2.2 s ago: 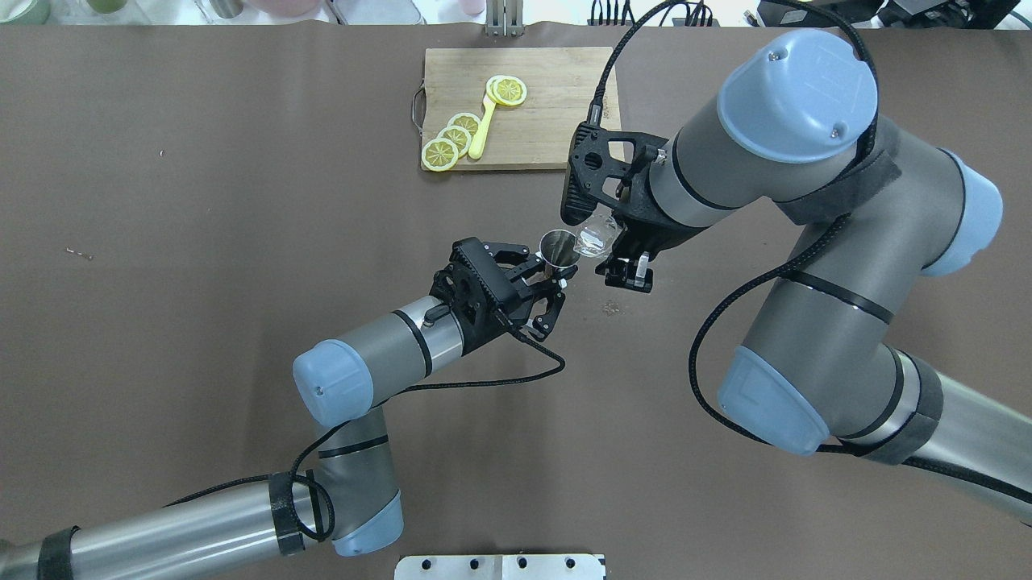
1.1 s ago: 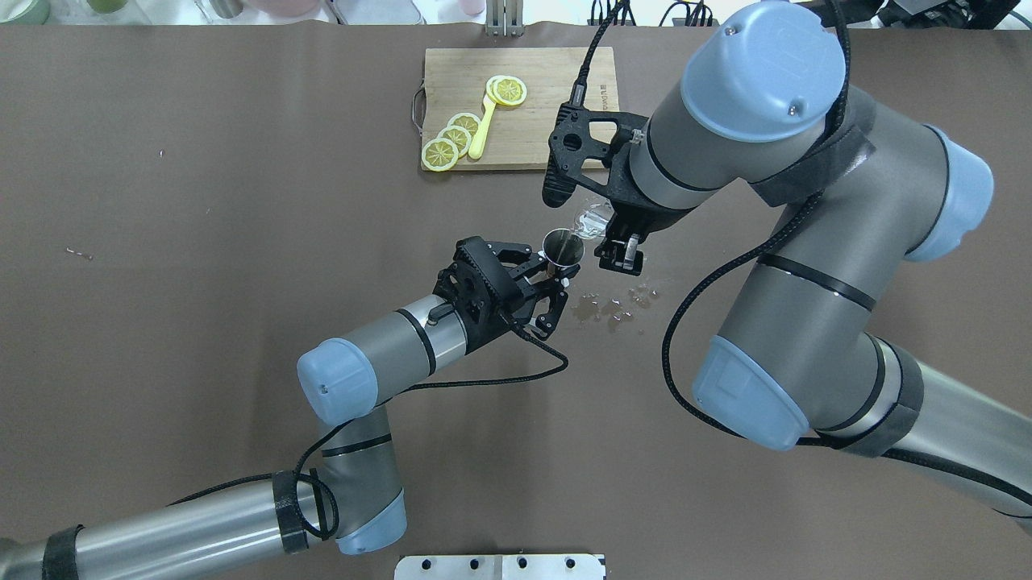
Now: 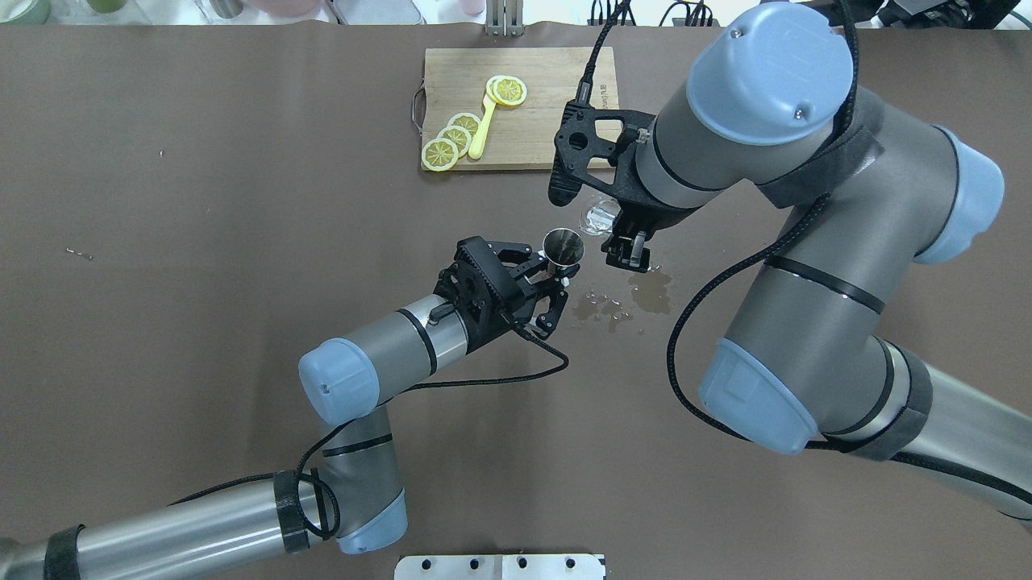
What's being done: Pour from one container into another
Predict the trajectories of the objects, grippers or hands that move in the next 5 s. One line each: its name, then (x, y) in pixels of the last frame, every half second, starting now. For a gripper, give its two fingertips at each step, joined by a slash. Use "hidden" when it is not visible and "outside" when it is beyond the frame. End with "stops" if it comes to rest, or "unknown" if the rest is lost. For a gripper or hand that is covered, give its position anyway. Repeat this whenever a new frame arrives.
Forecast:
steel jigger: (560, 258) (560, 257) (560, 256) (555, 249) (533, 226) (496, 191) (474, 145) (461, 144) (442, 146) (414, 153) (388, 159)
small clear glass cup: (605, 214) (622, 201) (639, 187) (677, 181) (724, 173) (753, 169) (767, 176) (775, 182) (778, 196) (772, 222) (765, 250)
robot's left gripper: (570, 256)/(579, 268) (570, 256)/(579, 268) (569, 254)/(578, 266) (566, 249)/(575, 261) (542, 221)/(551, 232) (504, 183)/(515, 194) (485, 136)/(496, 147) (474, 132)/(484, 144) (452, 139)/(462, 150) (420, 143)/(430, 155) (391, 151)/(401, 162)
robot's right gripper: (609, 250)/(615, 211) (631, 240)/(636, 198) (637, 221)/(642, 177) (670, 219)/(674, 176) (712, 206)/(715, 165) (737, 199)/(739, 160) (748, 203)/(750, 166) (755, 207)/(758, 173) (764, 210)/(770, 178) (754, 236)/(761, 206) (744, 266)/(751, 237)

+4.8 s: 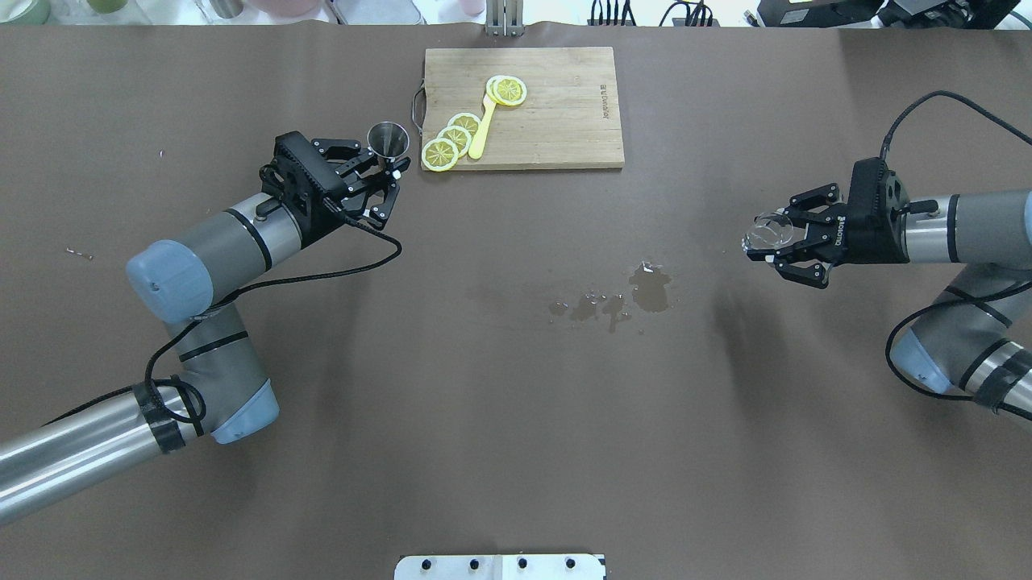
steel jigger: (397, 160) (378, 156) (362, 141) (333, 124) (300, 99) (294, 107) (297, 123) (285, 129) (277, 140) (272, 153) (268, 160)
small clear glass cup: (768, 238) (763, 261) (764, 269) stops
robot's left gripper: (400, 149)/(410, 160) (386, 145)/(396, 156) (371, 128)/(383, 139) (336, 108)/(348, 118) (298, 84)/(311, 91) (300, 98)/(314, 103) (297, 112)/(311, 116) (282, 116)/(296, 117) (275, 129)/(289, 129) (272, 141)/(286, 139) (264, 147)/(278, 145)
robot's right gripper: (748, 253)/(754, 224) (745, 275)/(751, 247) (747, 282)/(753, 254) (746, 283)/(752, 256) (745, 284)/(752, 257) (742, 282)/(748, 255) (740, 281)/(747, 254) (740, 281)/(746, 253) (740, 279)/(747, 251) (740, 280)/(749, 245) (740, 281)/(751, 239)

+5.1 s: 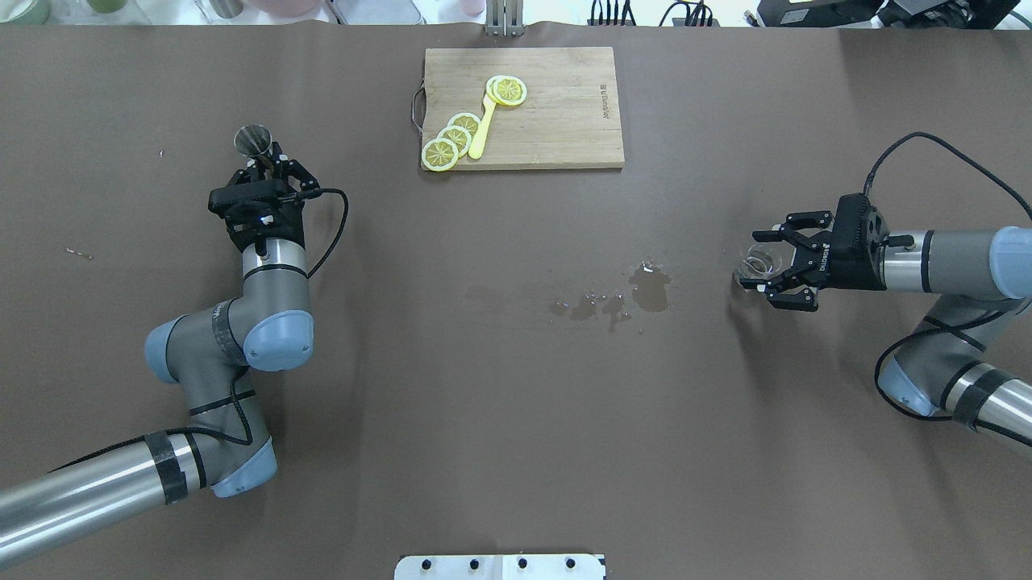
steel jigger: (268, 161) (265, 169) (265, 179) (267, 184) (268, 187) (268, 187) (268, 187) (270, 199) stops
robot's left gripper: (264, 147)/(277, 145) (259, 155)/(272, 152) (260, 167)/(274, 164) (260, 172)/(274, 169) (259, 173)/(272, 170) (259, 173)/(272, 170) (259, 172)/(272, 170) (253, 174)/(277, 169) (246, 176)/(279, 169) (237, 182)/(292, 170) (242, 185)/(302, 172)
robot's right gripper: (740, 281)/(752, 239) (742, 277)/(754, 232) (752, 256)/(767, 209) (775, 219)/(796, 166) (811, 186)/(836, 137) (851, 185)/(883, 146) (900, 209)/(940, 178) (974, 231)/(1029, 216) outside outside outside

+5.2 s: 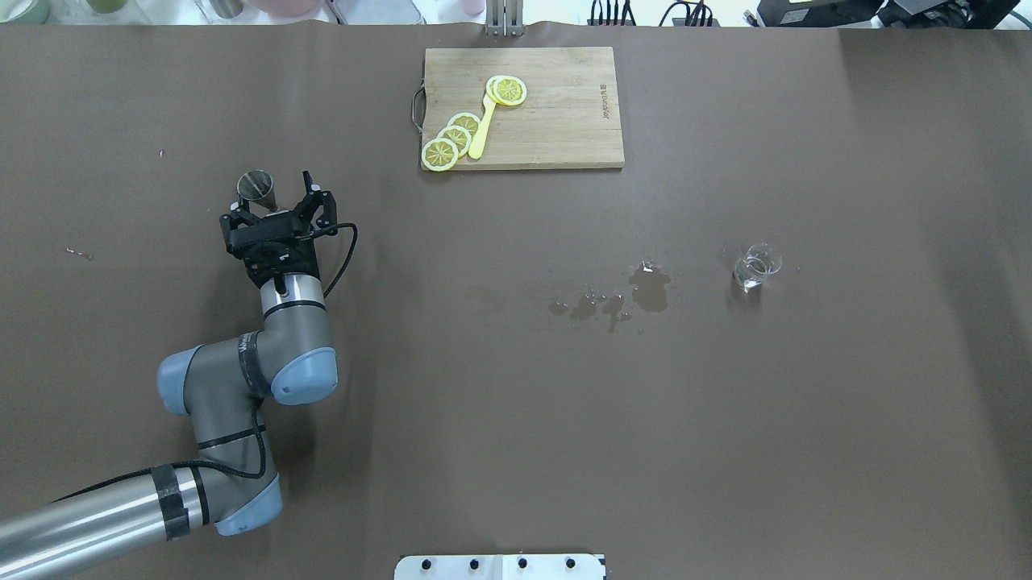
robot's left gripper: (246, 188)/(306, 175) (243, 202)/(304, 191) (235, 212)/(297, 201) (204, 219)/(272, 209) (176, 203)/(254, 196) (180, 150)/(264, 153) (187, 85)/(267, 95) (163, 98)/(234, 101) (57, 108)/(123, 99) outside outside

